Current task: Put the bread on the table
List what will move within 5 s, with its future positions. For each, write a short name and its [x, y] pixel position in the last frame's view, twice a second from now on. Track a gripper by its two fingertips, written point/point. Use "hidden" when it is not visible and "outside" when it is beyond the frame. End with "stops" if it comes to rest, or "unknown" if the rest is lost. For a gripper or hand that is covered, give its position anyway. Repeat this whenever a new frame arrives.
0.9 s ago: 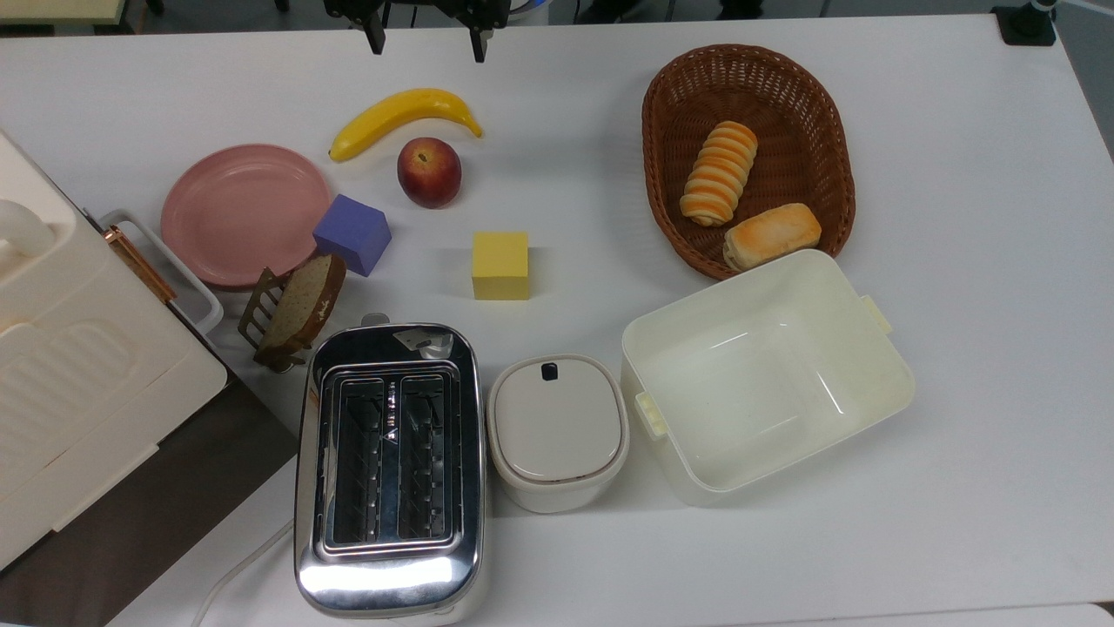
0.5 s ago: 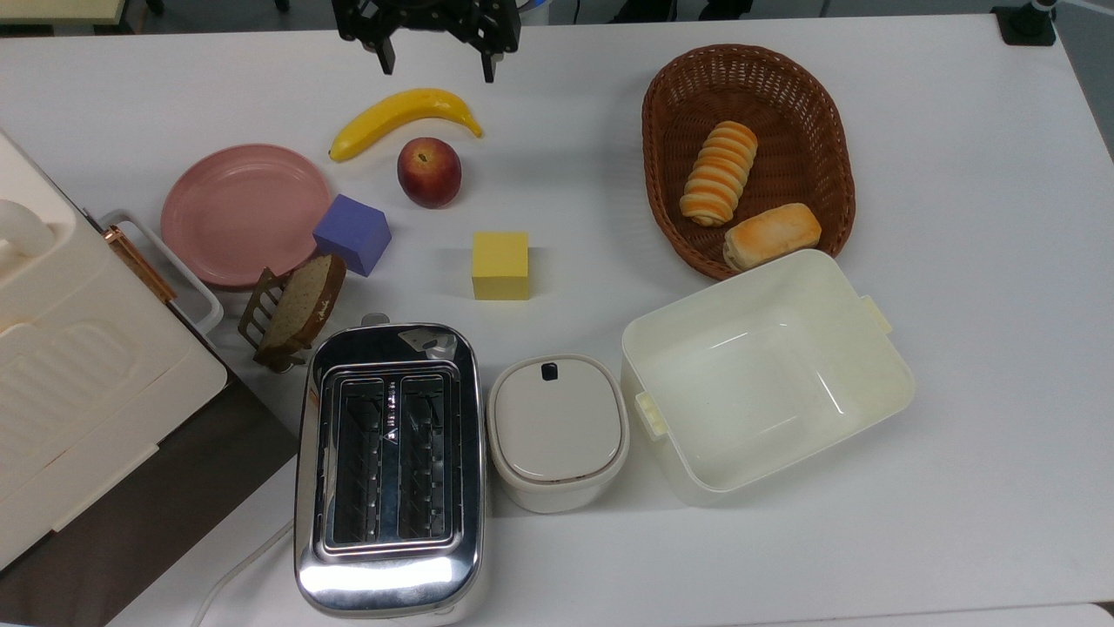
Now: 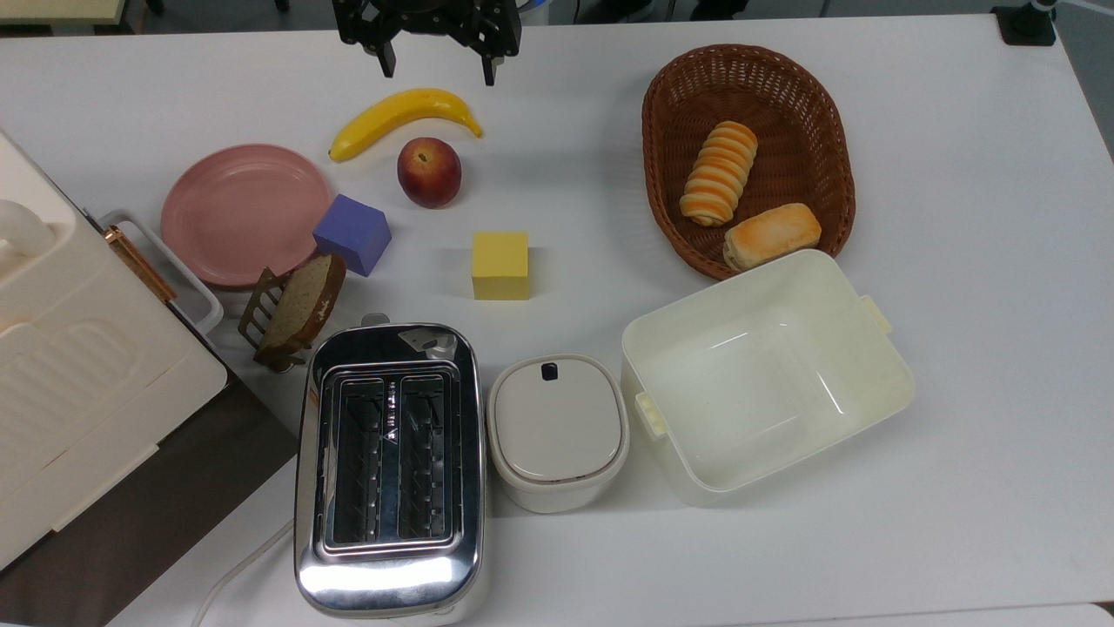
gripper: [394, 71]/[485, 79] [391, 73]/[482, 81] [390, 82]/[480, 91] [465, 99]/[555, 99] [599, 96]/[688, 93] [670, 66]/[750, 66] [654, 100]/[731, 103] [671, 119]/[743, 120] [684, 131]/[755, 132] [684, 152]/[753, 153] [691, 154]/[761, 158]

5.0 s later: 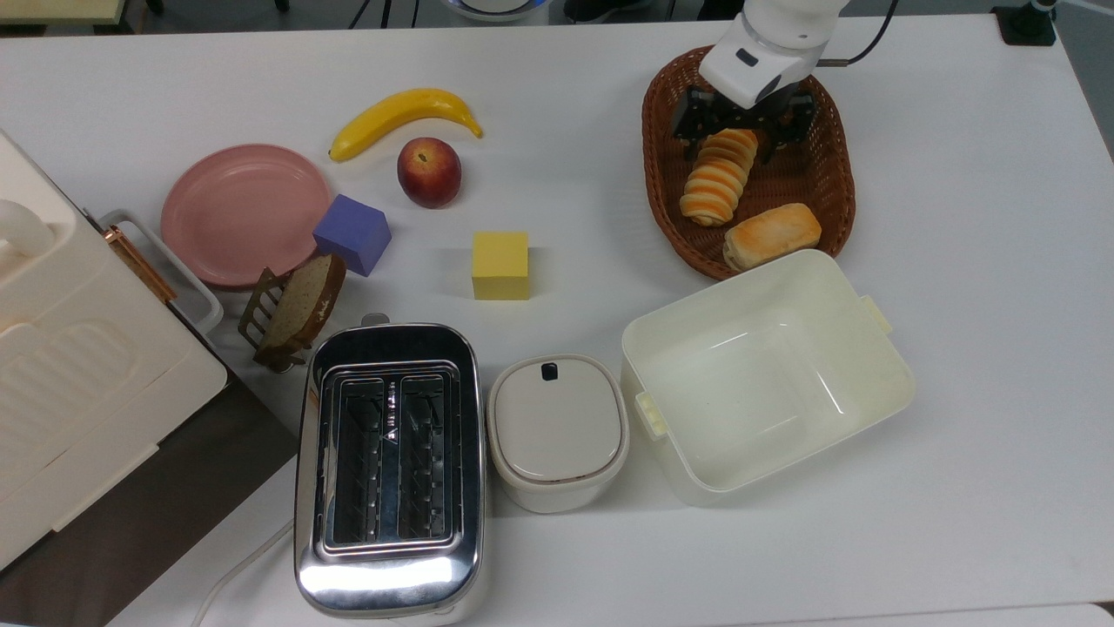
striped bread roll: [719, 172] [719, 172] [719, 173] [719, 178] [723, 184] [685, 206] [602, 248] [587, 312] [573, 311] stops
gripper: [692, 154]/[762, 158] [695, 167]/[763, 172] [698, 176]/[746, 180] [711, 185]/[721, 186] [717, 186]/[729, 187] [673, 207]/[685, 210] [578, 233]/[591, 238] [547, 228]/[599, 248] [522, 214]/[600, 244] [380, 122]/[465, 154] [320, 59]/[411, 73]

